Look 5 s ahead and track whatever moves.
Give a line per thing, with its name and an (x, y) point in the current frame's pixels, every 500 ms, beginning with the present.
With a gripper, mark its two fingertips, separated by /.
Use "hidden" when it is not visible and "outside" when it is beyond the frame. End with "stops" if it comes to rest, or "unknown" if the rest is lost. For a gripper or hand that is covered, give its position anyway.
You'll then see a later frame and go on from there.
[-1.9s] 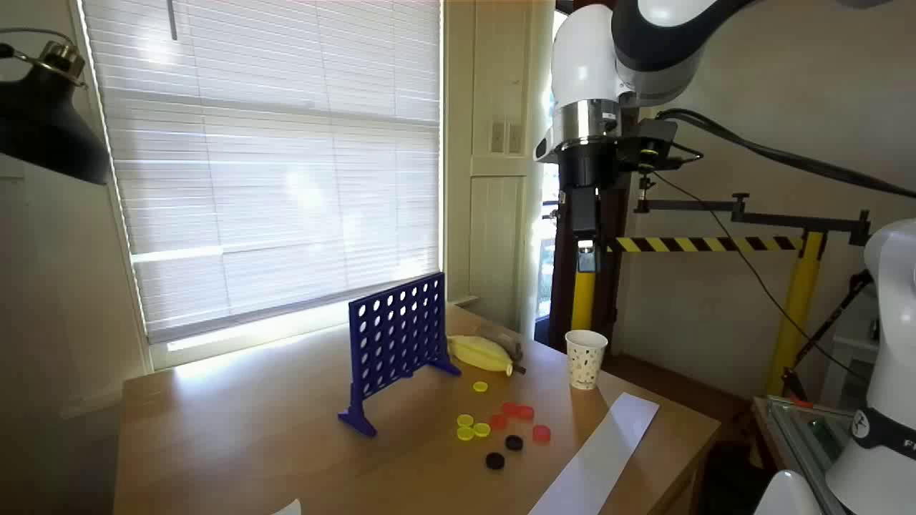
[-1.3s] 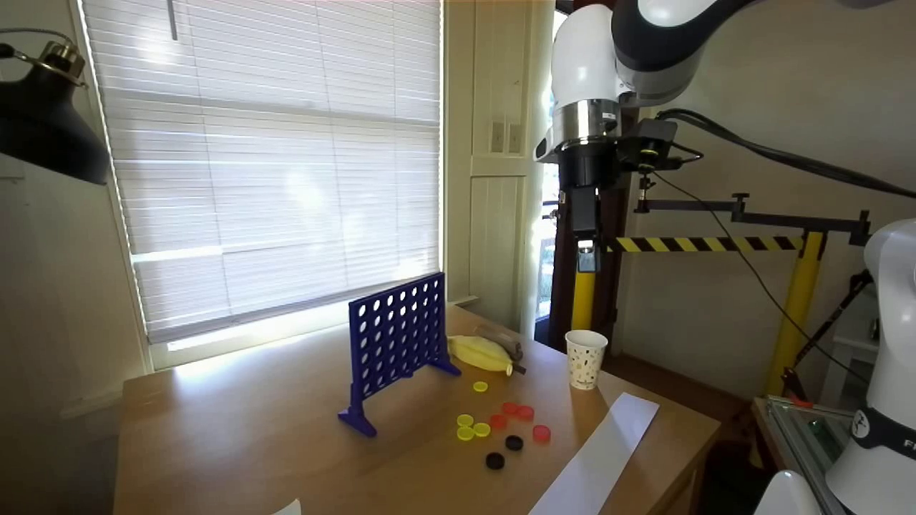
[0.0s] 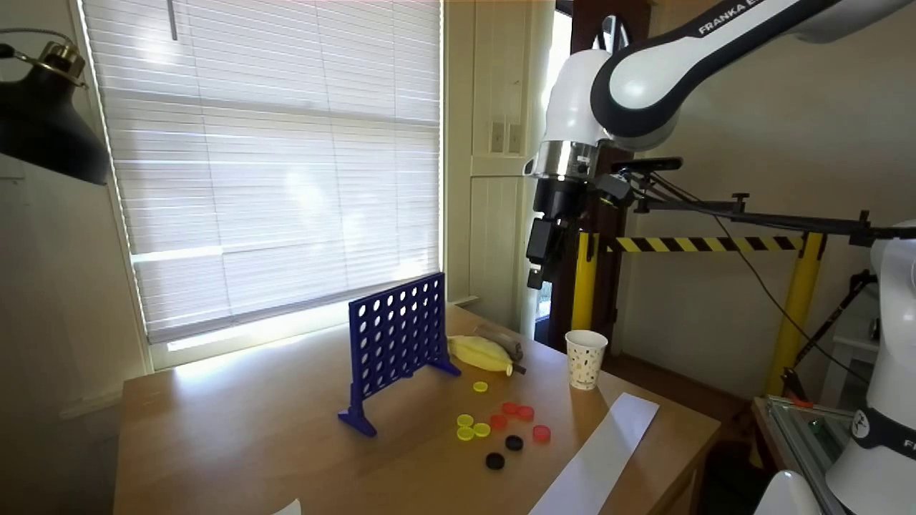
gripper: (549, 281)/(534, 287) (544, 296)/(529, 305) (544, 297)/(529, 306) (538, 297)/(521, 308) (519, 309)/(500, 322) (512, 311)/(493, 324) (511, 314)/(492, 326) (511, 314)/(492, 326) (511, 314)/(492, 326) (507, 302)/(490, 317) (513, 322)/(496, 338)

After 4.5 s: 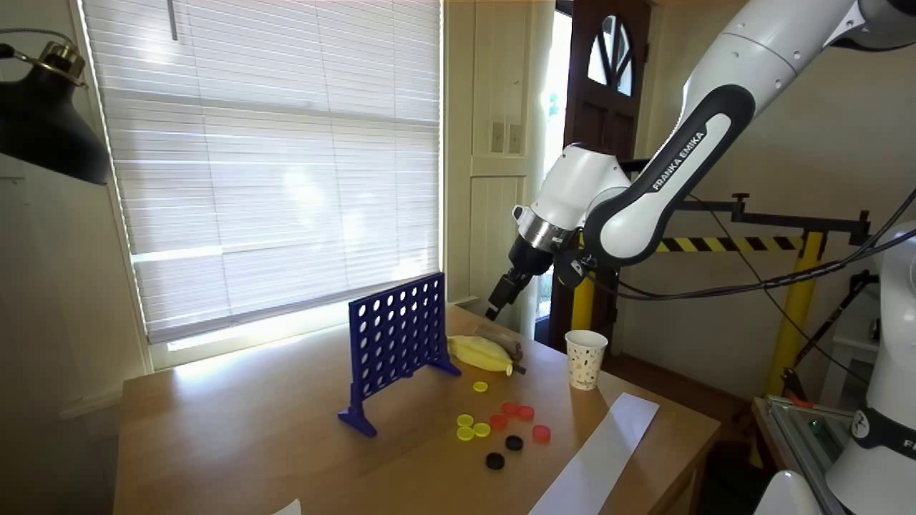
yellow disc: (479, 386) (479, 386) (479, 386) (479, 386) (479, 386) (479, 386) (479, 386) (479, 386) (486, 388) (510, 393) (528, 398)
gripper: (507, 302)/(490, 317) (513, 320)/(495, 336) (514, 331)/(496, 348) (507, 345)/(490, 363) (500, 356)/(484, 375) (495, 361)/(478, 379) (493, 362)/(476, 379) (490, 366)/(473, 384) (481, 377)/(472, 387) stops

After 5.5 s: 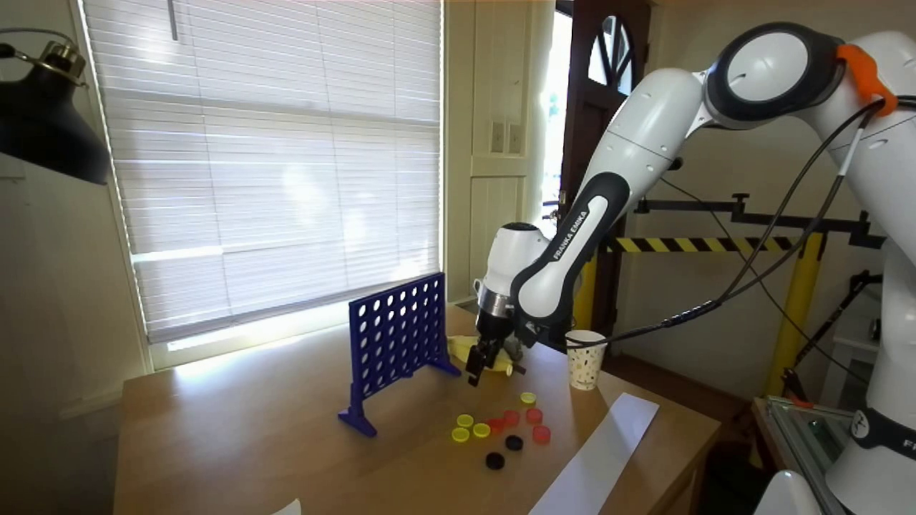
gripper: (488, 367)/(473, 383) (514, 366)/(501, 386) (540, 373)/(530, 395) (544, 375)/(536, 395) (540, 377)/(533, 393) (540, 377)/(533, 393) (540, 382)/(533, 399) (536, 390)/(533, 397) (535, 382)/(528, 398) (531, 380)/(523, 397) (527, 386)/(523, 395)

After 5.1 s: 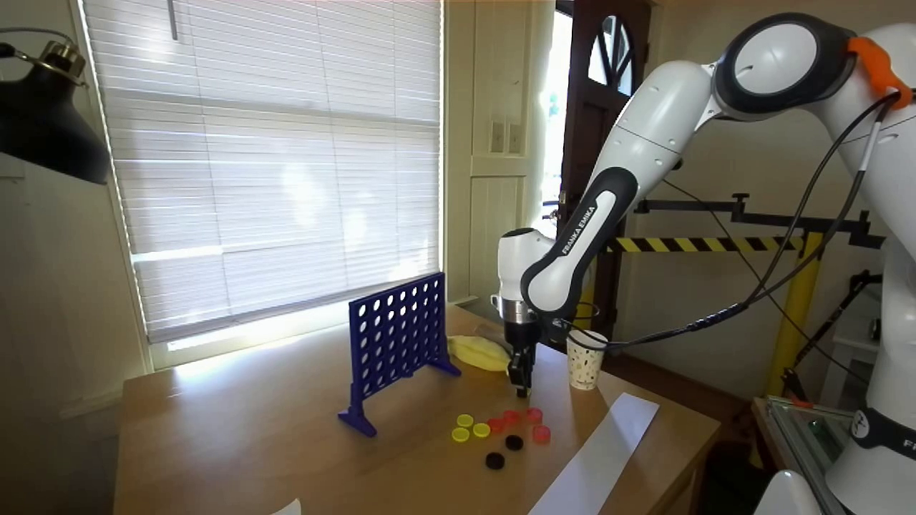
yellow disc: (522, 393) (521, 392) (512, 383) (498, 353) (482, 315) (466, 277) (459, 265) (459, 265) (459, 260) (456, 256) (448, 258)
gripper: (527, 386)/(523, 394) (525, 385)/(521, 394) (520, 382)/(516, 390) (493, 343)/(488, 351) (478, 298)/(473, 305) (470, 273)/(463, 279) (463, 263)/(456, 268) (463, 263)/(456, 268) (463, 260)/(456, 266) (460, 254)/(454, 260) (452, 256)/(446, 261)

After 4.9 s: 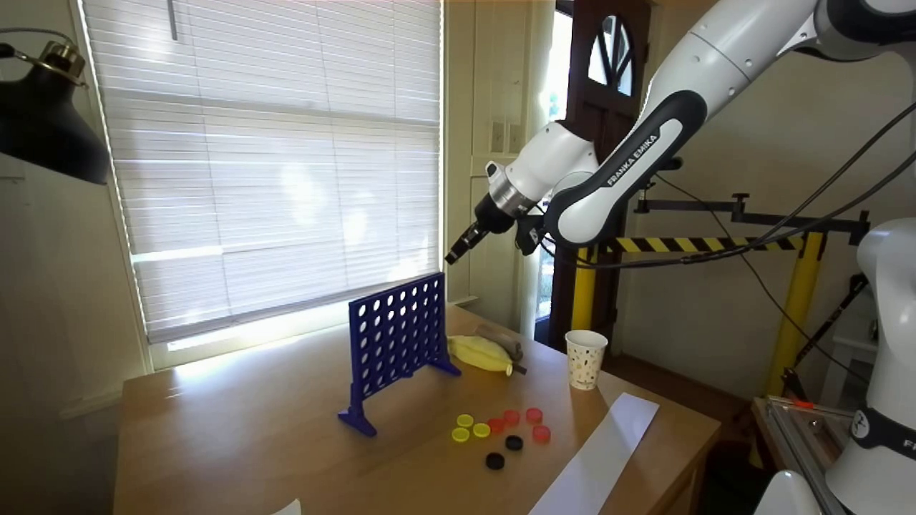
yellow disc: (451, 256) (442, 262) (434, 266) (430, 266) (429, 267) (428, 268) (426, 270) stops
gripper: (455, 255)/(449, 261) (445, 259)/(438, 265) (439, 263)/(432, 270) (435, 263)/(428, 269) (434, 263)/(428, 270) (433, 265)/(427, 272) (430, 266)/(423, 272) stops

